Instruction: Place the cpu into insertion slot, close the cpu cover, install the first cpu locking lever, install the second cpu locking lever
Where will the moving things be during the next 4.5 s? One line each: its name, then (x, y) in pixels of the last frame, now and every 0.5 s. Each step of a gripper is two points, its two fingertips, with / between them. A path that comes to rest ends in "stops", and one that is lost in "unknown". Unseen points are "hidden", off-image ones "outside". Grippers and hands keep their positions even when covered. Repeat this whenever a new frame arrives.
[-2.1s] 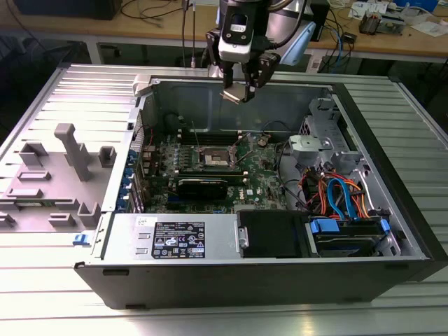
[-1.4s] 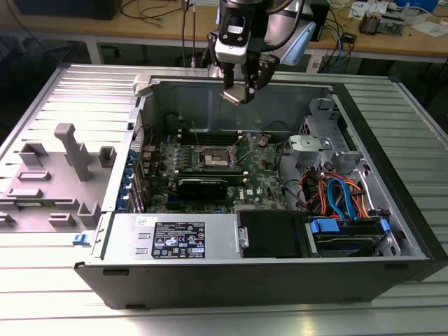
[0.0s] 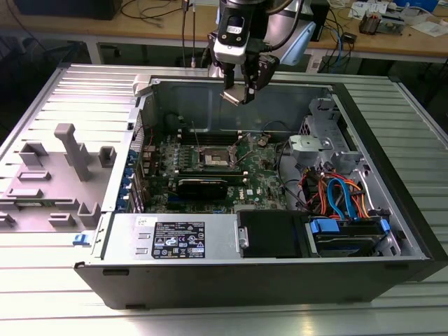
square silver CPU: (236, 94) (236, 94) (236, 94) (236, 94) (236, 94) (236, 96) (235, 99) (235, 102) stops
gripper: (247, 101)/(230, 90) (247, 101)/(230, 90) (247, 101)/(230, 90) (247, 101)/(230, 90) (247, 101)/(230, 90) (246, 104)/(229, 92) (245, 107)/(230, 96) (245, 110)/(230, 98) stops

